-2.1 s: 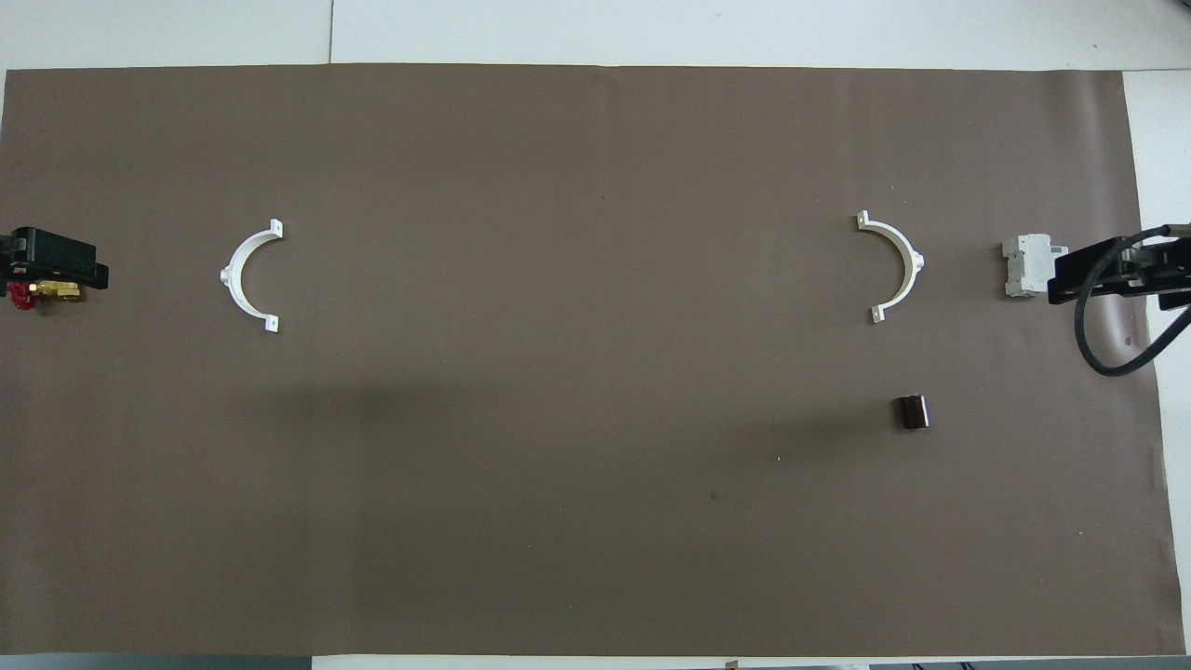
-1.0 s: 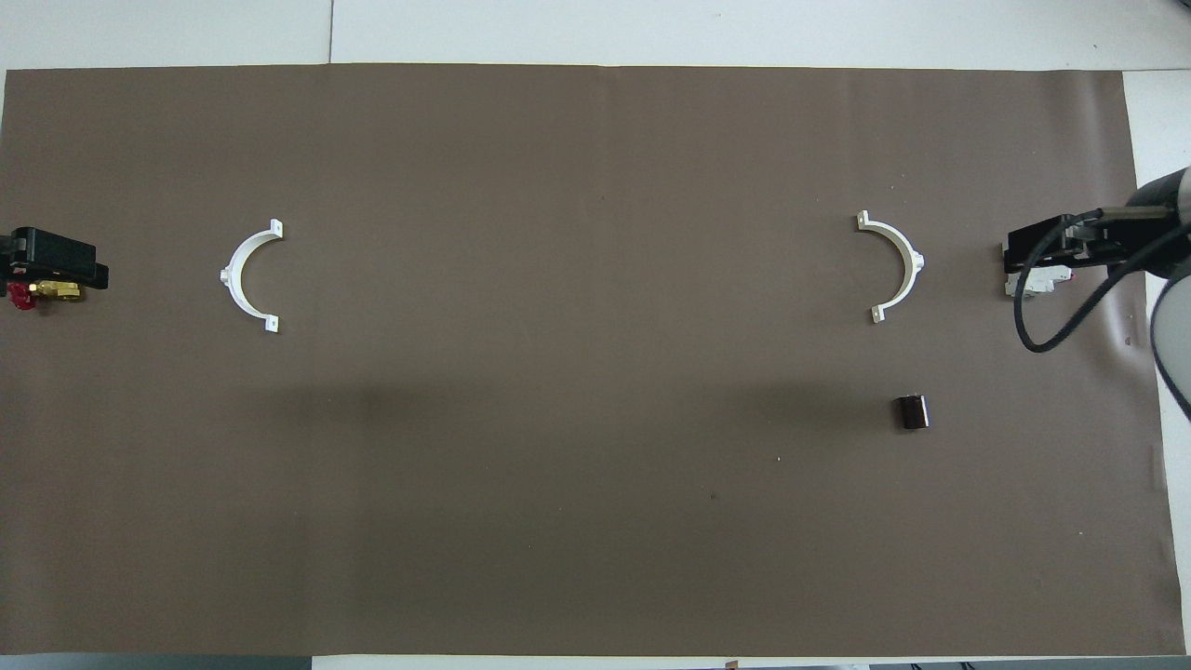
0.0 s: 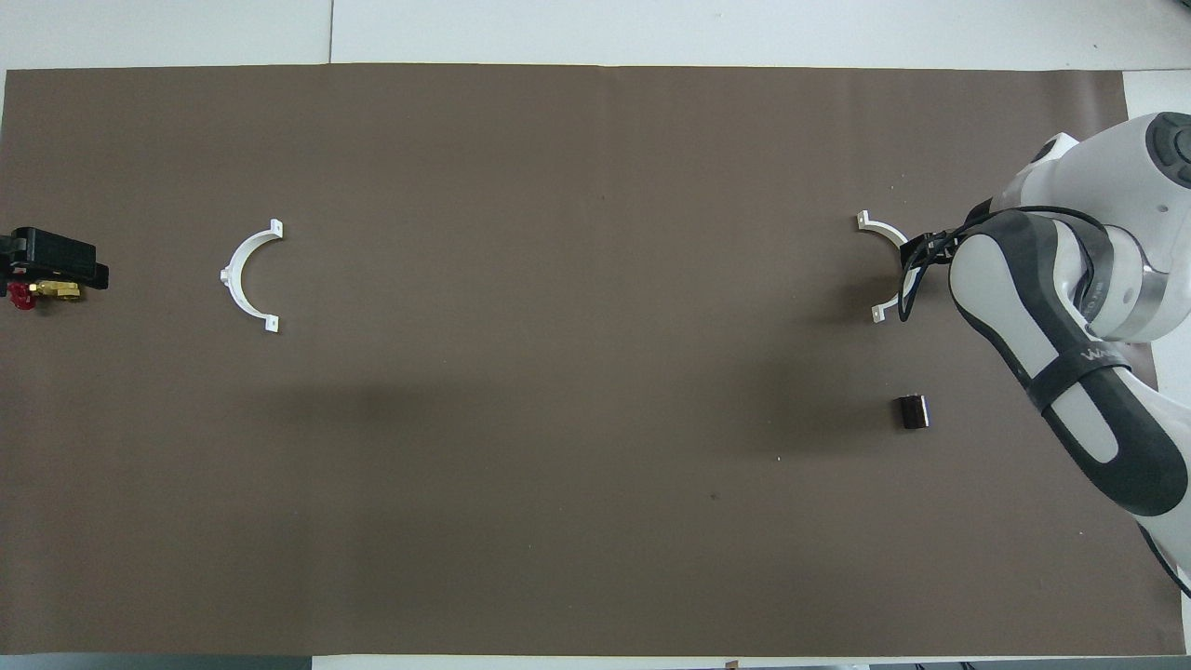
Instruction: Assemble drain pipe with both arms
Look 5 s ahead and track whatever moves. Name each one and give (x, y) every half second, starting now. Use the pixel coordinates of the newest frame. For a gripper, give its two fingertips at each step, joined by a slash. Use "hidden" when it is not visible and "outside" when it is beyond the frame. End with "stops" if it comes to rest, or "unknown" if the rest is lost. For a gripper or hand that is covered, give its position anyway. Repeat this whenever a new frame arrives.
white half-ring pipe clamp: (251, 275) (251, 275) (251, 275) (251, 275) (251, 275) (251, 275) (251, 275) (245, 272) (258, 255) (341, 246) (432, 256)
white half-ring pipe clamp: (891, 266) (891, 266) (891, 266) (891, 266) (873, 265) (711, 232) (596, 246) (574, 263) (569, 278) stops
robot's left gripper: (95, 276)/outside (92, 277)/outside (90, 275)/outside (138, 262)/(51, 269) (216, 259)/(143, 262) (241, 266)/(174, 266) (248, 275)/(210, 275) (233, 272)/(219, 272) (223, 256)/(208, 255) (328, 245)/(313, 246) (445, 276)/(430, 278)
robot's right gripper: (964, 256)/(908, 262) (945, 254)/(897, 260) (934, 256)/(894, 262) (926, 260)/(895, 264) (908, 259)/(895, 262) (760, 222)/(745, 223) (586, 259)/(571, 259) (599, 260)/(585, 260) (593, 276)/(580, 278) (602, 268)/(557, 274) (747, 192)/(675, 194)

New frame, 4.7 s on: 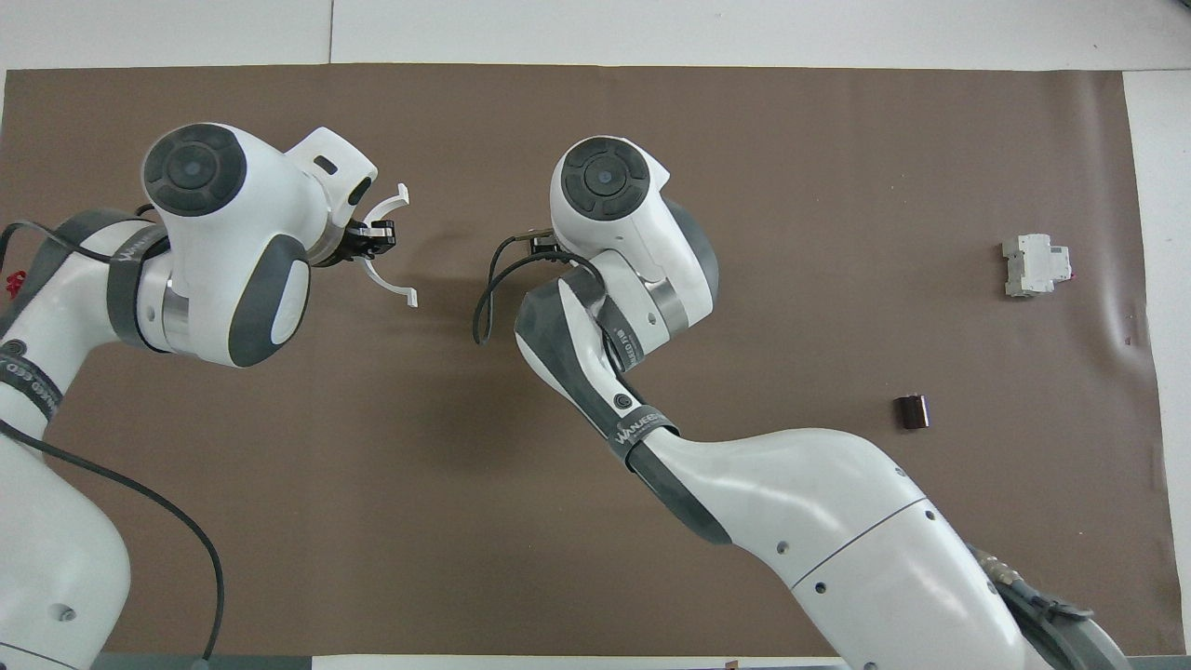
white half-ring pipe clamp: (383, 246) (464, 262) (510, 275) (520, 283) stops
robot's left gripper: (373, 251)/(358, 253) (477, 286)/(463, 290) (490, 280)/(476, 284) (502, 293)/(488, 295) (503, 293)/(489, 296) (505, 290)/(491, 292) (522, 284)/(478, 292) (496, 256)/(431, 270) (365, 237)/(292, 246) (240, 251)/(160, 254) (113, 259)/(23, 259)
robot's right gripper: (627, 242)/(562, 249) (854, 174)/(776, 171) (1073, 232)/(974, 225) (1098, 290)/(1000, 281) (1129, 306)/(1030, 293) (1150, 307)/(1051, 291) (1152, 300)/(1050, 289) (1156, 294)/(1053, 286) (1164, 294)/(1061, 285) outside/(1096, 289) outside/(1091, 288)

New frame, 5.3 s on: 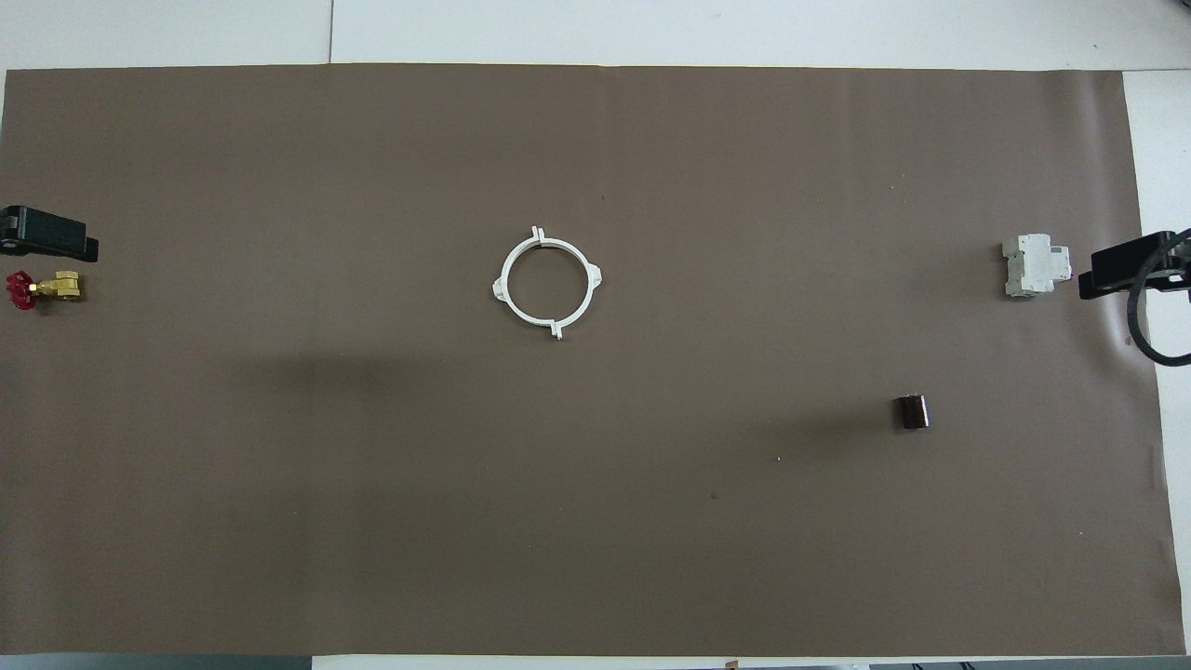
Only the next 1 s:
robot's left gripper: (85, 249)/outside (94, 263)/(1, 263) (109, 281)/(16, 284)

